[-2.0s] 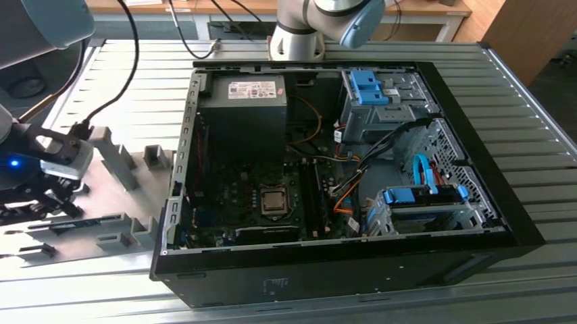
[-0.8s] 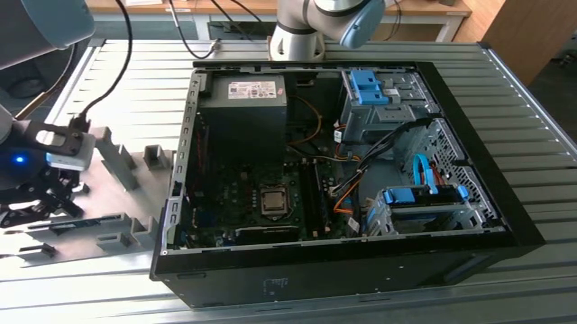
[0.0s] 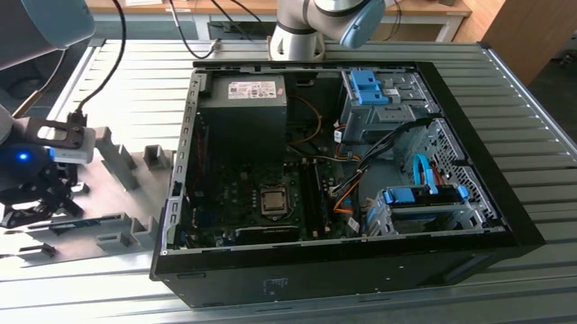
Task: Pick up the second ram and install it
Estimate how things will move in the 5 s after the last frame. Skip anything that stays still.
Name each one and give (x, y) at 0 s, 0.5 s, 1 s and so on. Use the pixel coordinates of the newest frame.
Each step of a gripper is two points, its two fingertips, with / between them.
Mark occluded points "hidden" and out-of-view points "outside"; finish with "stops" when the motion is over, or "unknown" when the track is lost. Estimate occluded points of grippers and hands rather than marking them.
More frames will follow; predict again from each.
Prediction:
gripper: (81, 220)/(81, 220) (81, 220)/(81, 220) (80, 222)/(80, 223) (80, 224)/(80, 224) (80, 224)/(80, 224) (80, 224)/(80, 224) (81, 222)/(79, 227) (83, 217)/(77, 232) (85, 219)/(79, 234) (88, 221)/(82, 236) (91, 224)/(85, 239)

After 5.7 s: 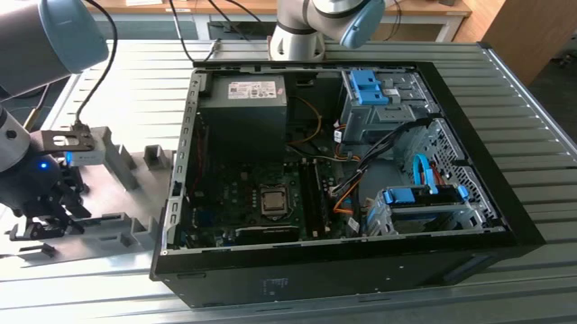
green RAM stick: (78, 224) (77, 224) (77, 224) (77, 224) (76, 224) (74, 222) (72, 221) (70, 220) (68, 217) (65, 215) (64, 212)
gripper: (92, 225)/(86, 239) (91, 227)/(87, 237) (90, 231)/(89, 233) (90, 231)/(89, 233) (90, 231)/(89, 234) (90, 231)/(89, 234) (90, 231)/(89, 233) (85, 227)/(84, 230) (81, 224)/(80, 227) (78, 222)/(77, 224) (76, 220)/(75, 223)

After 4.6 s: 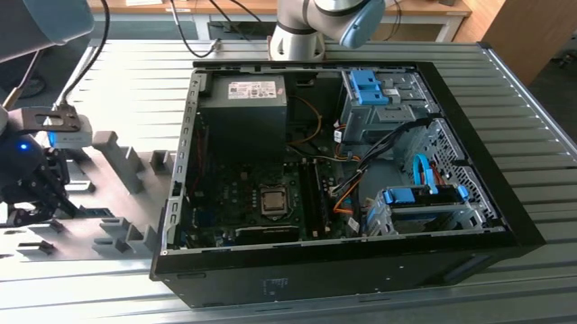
green RAM stick: (65, 214) (64, 212) (63, 212) (62, 211) (61, 210) (59, 208) (57, 206) (55, 204) (52, 202) (50, 199) (48, 197)
gripper: (77, 221)/(76, 224) (76, 220)/(75, 222) (75, 219)/(74, 222) (74, 219)/(73, 221) (73, 218)/(72, 220) (71, 216)/(70, 219) (69, 214)/(68, 217) (66, 212)/(65, 215) (63, 210)/(62, 213) (61, 208)/(60, 211) (59, 206)/(57, 209)

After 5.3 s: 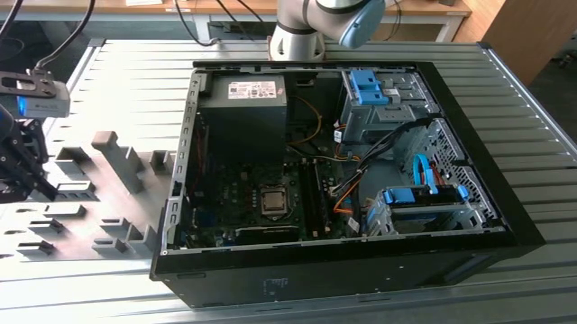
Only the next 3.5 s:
green RAM stick: (47, 195) (46, 194) (44, 193) (42, 192) (40, 189) (38, 188) stops
gripper: (57, 205)/(56, 208) (56, 204)/(54, 207) (54, 203)/(53, 205) (52, 201)/(51, 204) (50, 200)/(49, 202) (48, 198)/(47, 201) stops

